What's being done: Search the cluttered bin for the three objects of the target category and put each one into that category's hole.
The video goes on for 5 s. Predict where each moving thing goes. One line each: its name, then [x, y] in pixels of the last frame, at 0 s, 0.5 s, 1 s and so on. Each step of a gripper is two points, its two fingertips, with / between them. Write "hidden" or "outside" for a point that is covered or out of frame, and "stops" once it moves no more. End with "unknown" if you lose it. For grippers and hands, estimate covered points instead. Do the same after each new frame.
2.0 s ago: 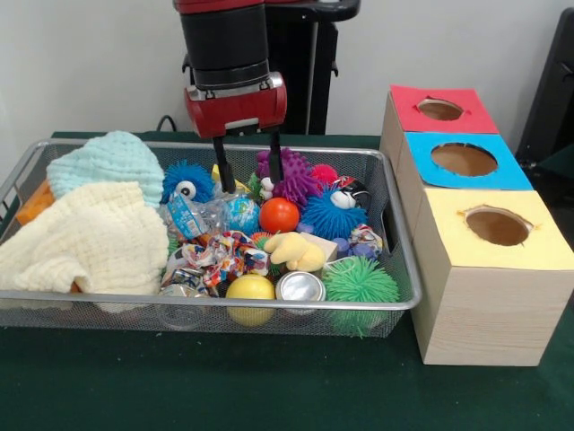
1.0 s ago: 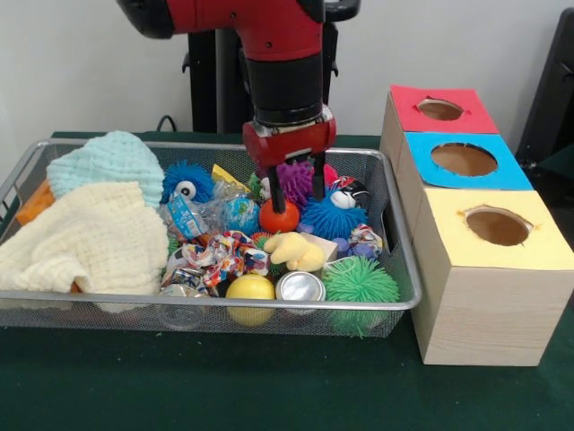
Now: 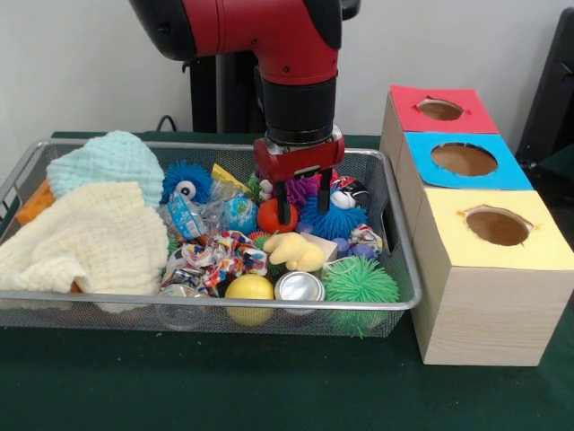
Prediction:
gripper: [315, 215]/[288, 223] [296, 206]/[268, 213] [289, 203]/[260, 209] [277, 189]/[247, 193] [264, 173]/[234, 177] [267, 175]/[237, 179] [280, 189]/[249, 194] [308, 215]/[276, 221] [339, 224]/[305, 229] [328, 222]/[295, 227] [310, 225]/[276, 228]

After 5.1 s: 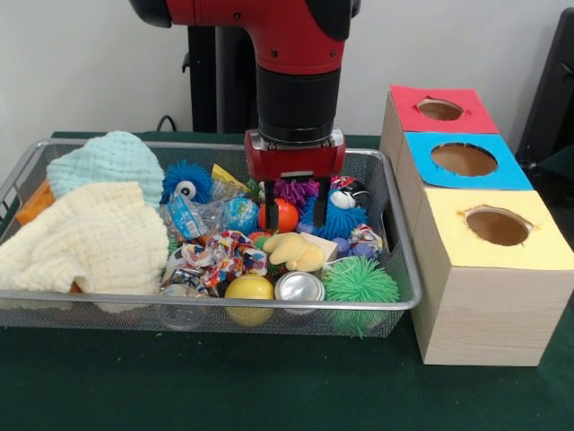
yellow plush toy: [295, 251] [295, 253] [292, 257] [284, 259] [280, 259] stops
multicolored patterned cloth: [221, 259] [220, 259] [217, 258] [212, 258] stops
gripper: [306, 231]/[273, 235] [302, 249]/[269, 252] [299, 256]/[266, 258] [290, 258]/[257, 259] [286, 258]/[253, 258] [274, 253]/[239, 253] [225, 243]/[225, 243] [224, 243]/[224, 243] [244, 243]/[207, 241] [246, 243]/[209, 241] [284, 233]/[248, 227]

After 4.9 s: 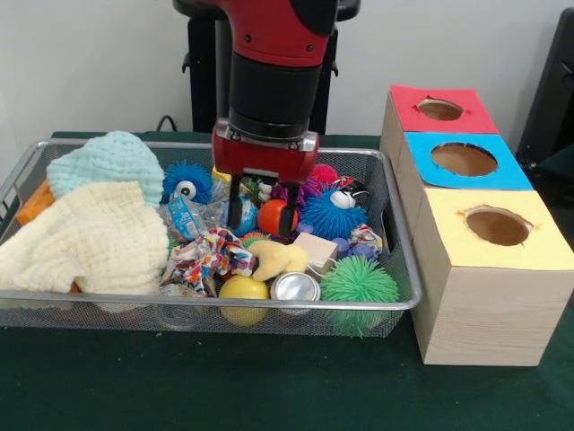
gripper: [269, 235]/[232, 230] [291, 230]/[257, 219] [270, 224]/[239, 210] [257, 235]/[228, 220] [246, 253]/[218, 238] [244, 250]/[217, 235] [242, 237]/[213, 221] [242, 231]/[212, 216] [249, 234]/[220, 218] [259, 239]/[230, 223] [263, 241]/[234, 225]

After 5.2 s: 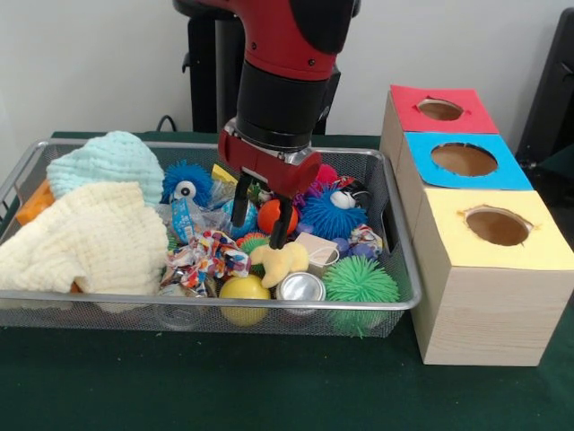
gripper: [264, 242]/[235, 226] [269, 243]/[239, 227] [280, 261]/[249, 245] [282, 287]/[252, 270] [286, 284]/[255, 268] [291, 253]/[259, 237] [285, 235]/[251, 219] [258, 226]/[228, 209] [228, 220]/[202, 203] [236, 216]/[211, 200] [251, 216]/[225, 200]

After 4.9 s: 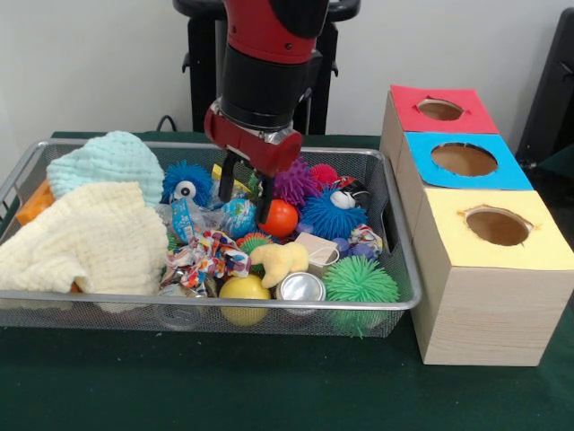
yellow plush toy: [280, 262] [280, 262] [280, 263] [280, 265] [272, 269] [262, 275] [260, 279] stops
multicolored patterned cloth: [207, 259] [207, 259] [207, 259] [205, 259] [200, 258] [190, 259] stops
yellow ball: [244, 300] [244, 300] [244, 300] [237, 300] [231, 299] [226, 299] stops
red ball: [277, 218] [277, 218] [277, 219] hidden [281, 233] [279, 238] stops
green and orange spiky toy: [256, 252] [256, 252] [254, 253] [250, 256] [243, 257] [234, 257] stops
crushed clear plastic bottle: [191, 220] [191, 220] [191, 220] [191, 218] [188, 216] [181, 210] [190, 216] stops
gripper: [249, 216]/[223, 200] [259, 220]/[233, 204] [261, 247]/[236, 231] [257, 266]/[232, 251] [247, 267]/[222, 251] [236, 252]/[211, 236] [233, 245]/[206, 228] [234, 244]/[207, 227] [252, 246]/[224, 230] [262, 247]/[234, 232] [262, 255]/[233, 239]

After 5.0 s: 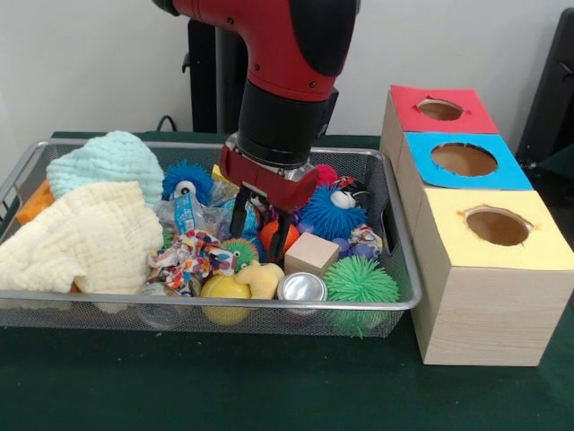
yellow plush toy: [260, 279] [260, 279] [260, 279] [258, 282] [257, 292] [256, 299] [256, 300] [256, 300] [257, 299] [263, 293] [259, 298]
multicolored patterned cloth: [191, 260] [191, 260] [191, 260] [188, 258] [175, 257] [161, 254] [155, 254] [155, 254] [158, 255] [174, 257] [178, 258]
yellow ball: [225, 299] [225, 299] [225, 299] [224, 300] [217, 300] [210, 300] [208, 300] [208, 300] [209, 300] [216, 299] [217, 299]
green and orange spiky toy: [238, 256] [238, 256] [238, 256] [238, 257] [234, 261] [225, 262] [221, 262] [221, 262] [223, 262] [236, 258] [237, 258]
gripper: [262, 255]/[233, 240] [262, 274]/[233, 258] [263, 271]/[234, 255] [257, 299]/[228, 282] [239, 300]/[211, 282] [219, 303]/[190, 284] [214, 305]/[185, 286] [214, 305]/[185, 286] [216, 304]/[187, 286] [238, 289]/[209, 271] [273, 276]/[244, 260]

